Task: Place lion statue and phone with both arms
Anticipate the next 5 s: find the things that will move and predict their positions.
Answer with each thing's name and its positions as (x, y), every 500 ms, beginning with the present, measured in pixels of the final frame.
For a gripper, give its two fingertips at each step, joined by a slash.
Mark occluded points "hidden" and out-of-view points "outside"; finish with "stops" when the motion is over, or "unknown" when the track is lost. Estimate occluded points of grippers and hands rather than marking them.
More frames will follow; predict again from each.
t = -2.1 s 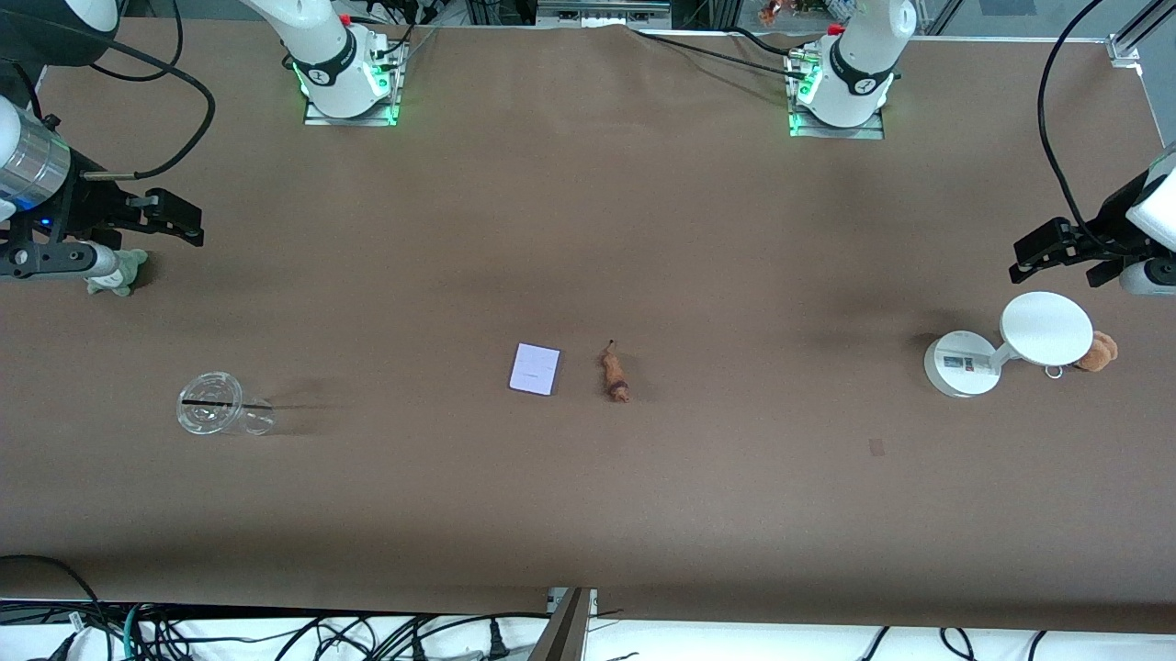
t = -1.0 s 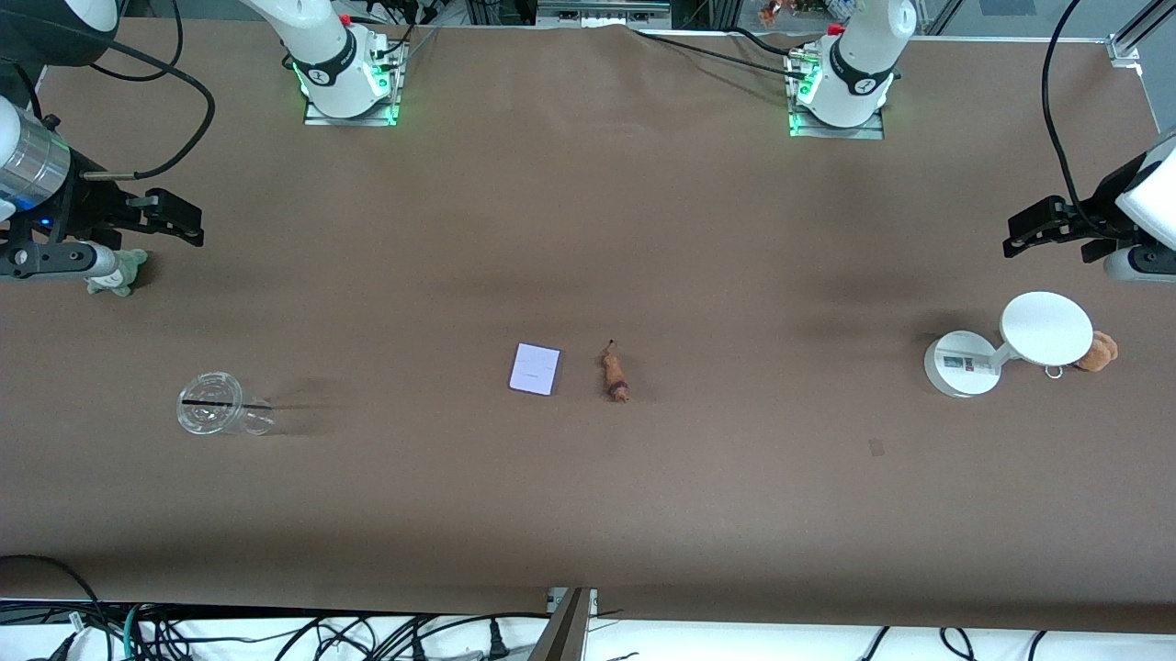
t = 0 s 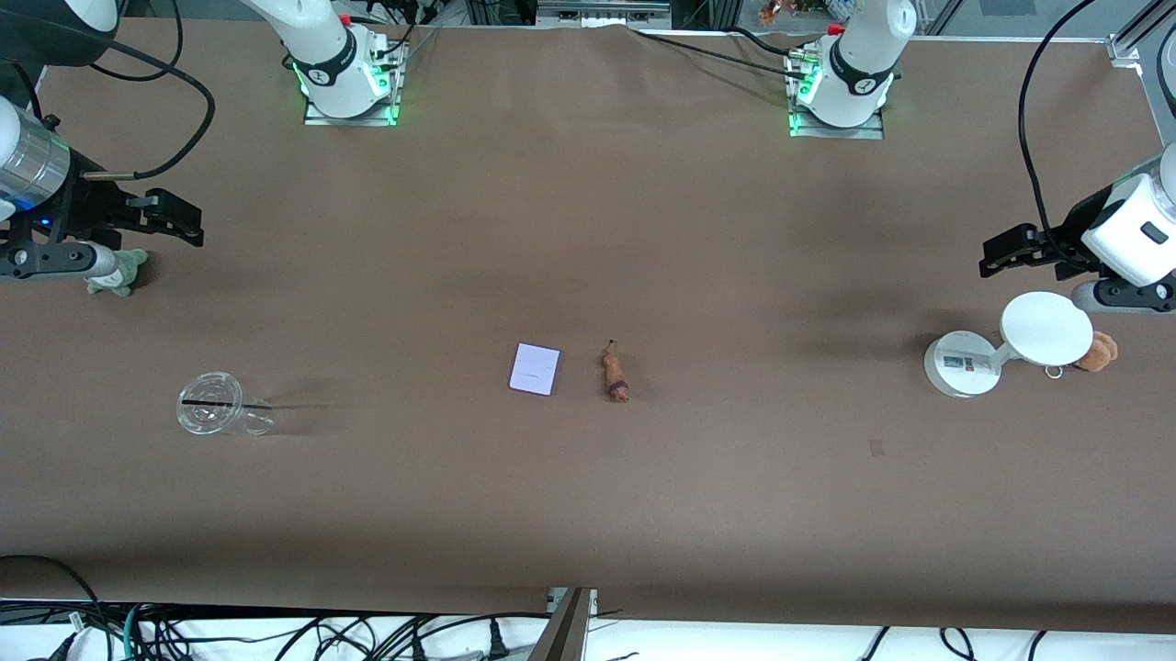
small brown lion statue: (614, 373) (614, 373) (614, 373) (614, 373) (614, 373) (614, 373) (614, 373) hidden hidden (735, 400) (767, 397)
robot's left gripper: (984, 270)/(1055, 272) (976, 278)/(1045, 280) (943, 287)/(1010, 288) (769, 345)/(825, 331) (647, 357)/(689, 328) (588, 352)/(625, 320) (592, 385)/(625, 351) (601, 381)/(620, 363) (617, 380)/(628, 370) (699, 389)/(714, 381) (801, 394)/(818, 390)
robot's right gripper: (123, 243)/(197, 240) (124, 243)/(198, 240) (125, 244)/(198, 240) (124, 245)/(197, 242) (123, 248)/(196, 245) (125, 252)/(198, 249) (127, 253)/(200, 250) (160, 270)/(228, 267) (238, 281)/(301, 279) (361, 333)/(420, 334) (463, 359)/(514, 365)

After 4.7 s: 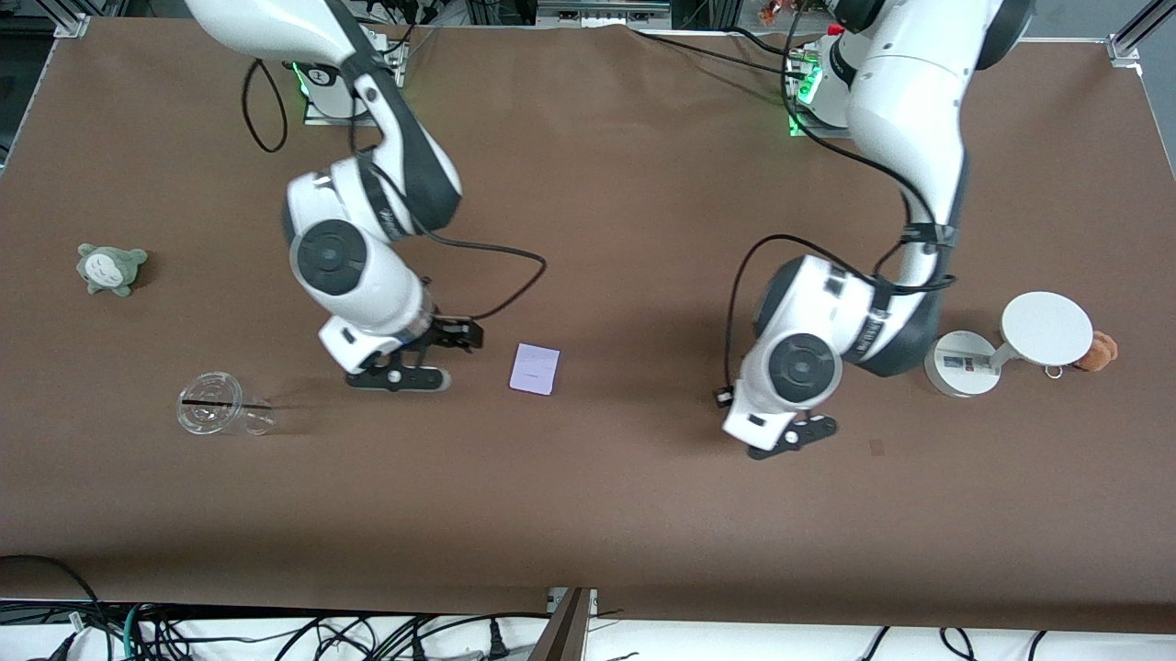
small brown lion statue: (735, 400) (787, 395) (839, 391) (874, 388) (878, 389) stops
lavender folded phone: (535, 369) (535, 369) (535, 369) (529, 374) (512, 388) (491, 401) (434, 411) (378, 420) (331, 428) (328, 422) (325, 415)
robot's left gripper: (739, 391)/(755, 385) (830, 387)/(847, 384) (842, 377)/(858, 376) (873, 380)/(889, 380) (874, 382)/(891, 383) (865, 386)/(901, 387) (880, 385)/(924, 386) (907, 362)/(956, 364) (925, 353)/(979, 354) (969, 322)/(1035, 325) (1015, 256)/(1090, 256)
robot's right gripper: (409, 344)/(465, 346) (481, 361)/(531, 369) (511, 356)/(559, 363) (513, 360)/(560, 367) (518, 368)/(558, 373) (467, 400)/(510, 403) (347, 437)/(391, 435) (322, 430)/(364, 427) (309, 427)/(351, 424) (306, 421)/(348, 419) (303, 412)/(345, 410)

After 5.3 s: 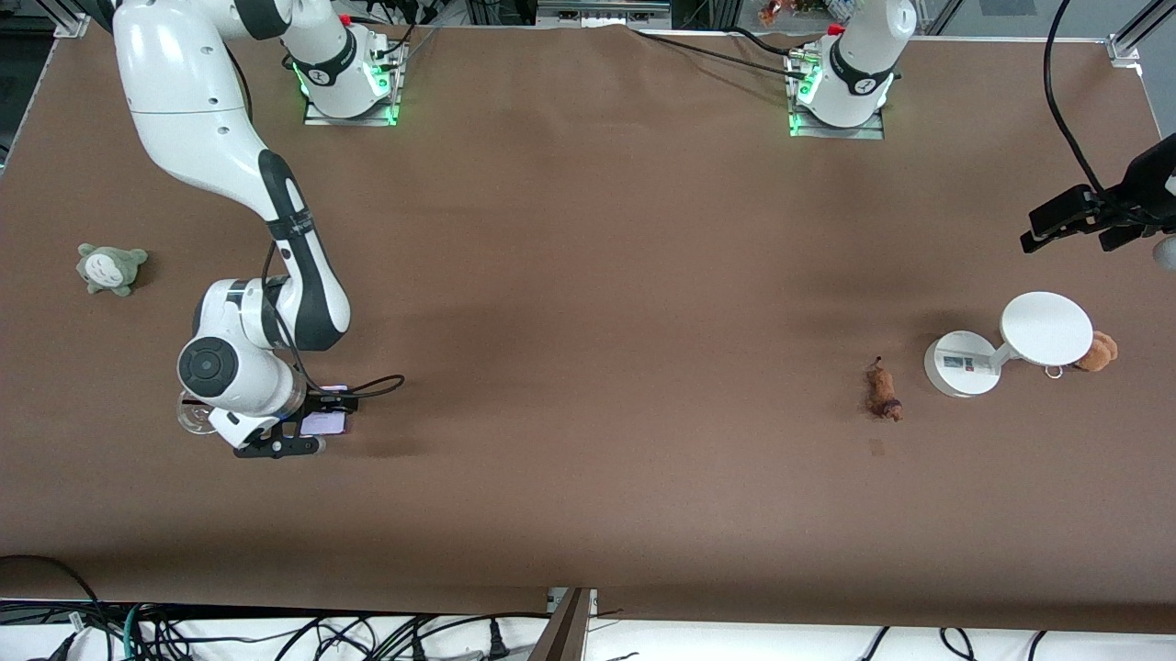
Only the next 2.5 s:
robot's right gripper: (297, 412)/(346, 409) (242, 397)/(301, 393) (170, 300)/(238, 296) (128, 270)/(199, 266) (114, 242)/(191, 238) (115, 238)/(191, 235)

